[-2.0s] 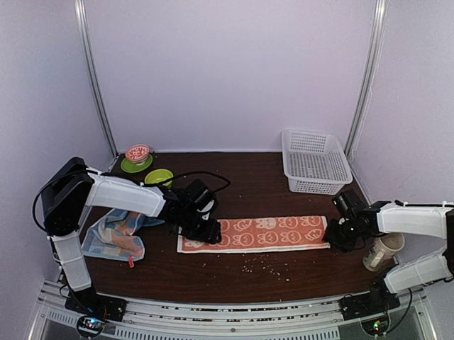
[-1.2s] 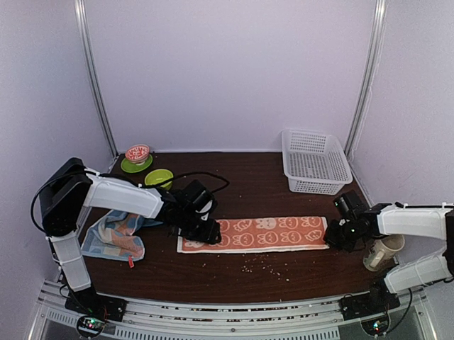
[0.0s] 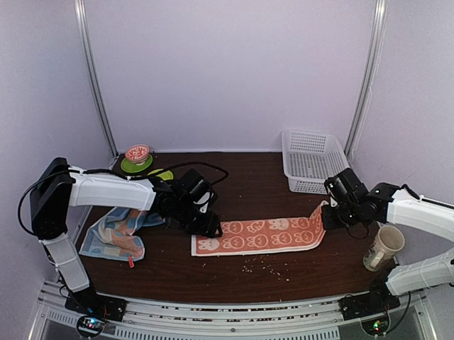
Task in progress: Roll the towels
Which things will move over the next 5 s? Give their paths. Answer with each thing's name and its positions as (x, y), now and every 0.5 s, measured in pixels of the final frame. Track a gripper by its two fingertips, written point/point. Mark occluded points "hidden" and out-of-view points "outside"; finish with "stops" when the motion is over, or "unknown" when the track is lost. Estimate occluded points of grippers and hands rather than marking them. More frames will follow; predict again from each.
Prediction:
orange bunny-print towel: (261, 235) (257, 234) (253, 233) (245, 235) (239, 236) (236, 237) (233, 238) stops
robot's left gripper: (206, 233)/(222, 235) (205, 235)/(220, 237) (188, 233)/(204, 234) (172, 238)/(188, 239) (168, 242)/(184, 243) (168, 244)/(183, 245) (165, 247)/(180, 248) (164, 248)/(179, 249) (162, 248)/(177, 249) (196, 219)/(210, 219) (197, 248)/(209, 248)
robot's right gripper: (325, 219)/(326, 218) (310, 222)/(311, 222) (280, 216)/(280, 215) (252, 218)/(253, 218) (234, 221)/(235, 221) (222, 227)/(222, 226) (212, 231)/(213, 231) (205, 235)/(206, 234) (198, 242)/(212, 235) (248, 226)/(260, 224) (258, 229)/(268, 227)

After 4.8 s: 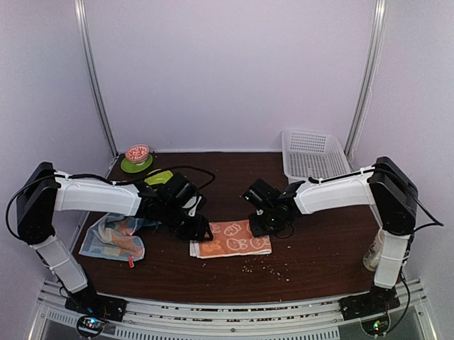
robot's left gripper: (199, 238)/(212, 239) (198, 249)/(206, 250) (186, 237)/(199, 239) (202, 245)/(212, 245) (200, 252)/(208, 253) (204, 230)/(217, 230) (203, 226)/(212, 225) (199, 229)/(205, 229) (192, 220)/(204, 219) (193, 224)/(205, 224) (193, 227)/(205, 227)
robot's right gripper: (254, 230)/(264, 228) (259, 228)/(269, 227) (253, 210)/(264, 210) (238, 226)/(245, 225) (243, 221)/(249, 222) (241, 215)/(250, 216) (251, 247)/(257, 247) (249, 253)/(256, 253) (251, 241)/(264, 241) (258, 244)/(268, 247) (261, 246)/(262, 246)

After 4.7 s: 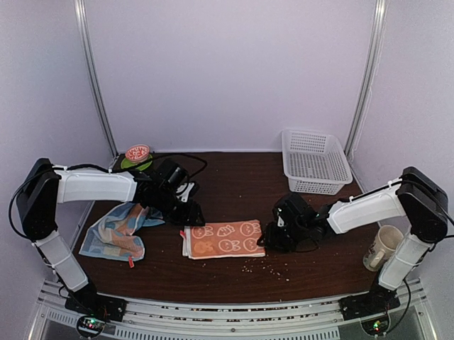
orange bunny-print towel: (225, 239) (244, 240) (266, 241) (268, 243) (266, 244) stops
robot's left gripper: (193, 224)/(204, 225) (194, 229)/(206, 230) (217, 234)/(228, 236) (233, 234)/(244, 235) (234, 239)/(244, 240) (236, 238)/(247, 238) (266, 221)/(274, 220) (281, 227)/(282, 227) (283, 230)/(284, 230) (279, 236)/(279, 236) (279, 236)/(279, 236)
robot's right gripper: (258, 243)/(266, 246) (266, 246)/(266, 246) (303, 234)/(303, 234) (299, 241)/(299, 241) (288, 241)/(288, 241) (284, 251)/(284, 251) (282, 253)/(282, 253) (281, 252)/(281, 252) (280, 252)/(280, 252) (281, 248)/(286, 247) (288, 260)/(290, 259)

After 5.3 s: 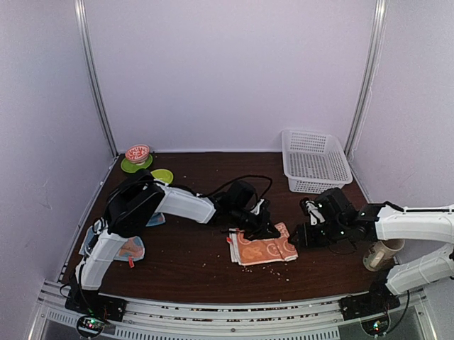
orange bunny-print towel: (263, 244) (268, 244) (274, 243) (279, 242) (279, 243) (279, 243) (278, 242) stops
robot's left gripper: (279, 236)/(279, 236) (278, 236)/(279, 236) (278, 237)/(278, 236) (269, 236)/(270, 236) (264, 234)/(265, 234) (259, 236)/(259, 236) (256, 240)/(256, 240) stops
robot's right gripper: (288, 241)/(299, 241) (287, 245)/(296, 248) (283, 248)/(285, 249) (301, 242)/(302, 242) (304, 240)/(305, 239) (301, 237)/(302, 237) (296, 235)/(298, 234) (298, 235)/(299, 234) (297, 236)/(298, 235) (290, 241)/(296, 236) (281, 244)/(292, 237)

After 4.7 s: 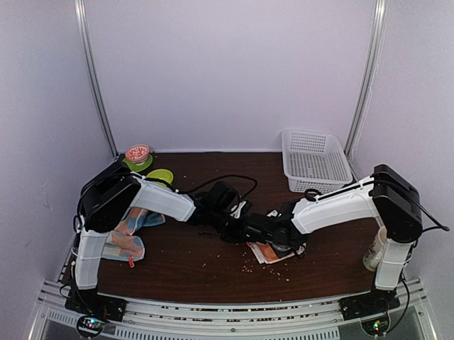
robot's left gripper: (256, 241)/(256, 241) (256, 241)/(256, 241) (255, 242)/(255, 242) (248, 238)/(254, 237) (261, 227)/(267, 225) (272, 228)/(276, 225) (276, 229)/(279, 225) (274, 235)/(277, 233) stops
robot's right gripper: (287, 243)/(295, 237) (279, 244)/(291, 236) (273, 247)/(286, 240) (268, 247)/(284, 242) (262, 248)/(278, 244) (261, 245)/(276, 242) (261, 245)/(276, 241) (261, 246)/(276, 243) (271, 239)/(287, 235) (286, 232)/(300, 233) (285, 238)/(289, 238)

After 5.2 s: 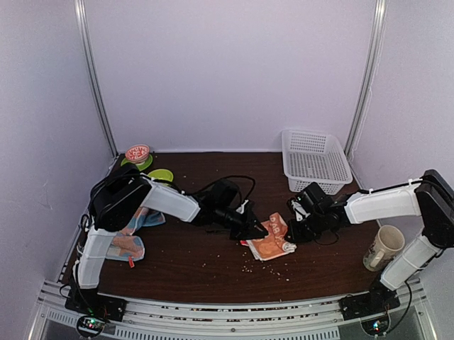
orange bunny-print towel: (270, 238) (270, 238) (269, 239) (269, 239) (268, 239) (267, 240) (265, 242) (265, 243) (263, 243) (261, 244) (260, 245)
robot's left gripper: (264, 237)/(267, 234) (279, 212)/(282, 209) (277, 223)/(279, 221) (272, 225)/(274, 223) (270, 227)/(272, 226) (265, 232)/(267, 231) (253, 240)/(255, 239) (257, 232)/(259, 230) (262, 224)/(264, 222) (266, 227)/(268, 224) (263, 230)/(265, 227)
robot's right gripper: (286, 238)/(289, 238) (286, 238)/(289, 238) (283, 239)/(291, 238) (281, 237)/(295, 238) (277, 236)/(287, 239) (279, 239)/(281, 238) (277, 240)/(280, 239) (279, 240)/(281, 238) (277, 242)/(279, 240) (275, 244)/(278, 242) (264, 248)/(276, 239)

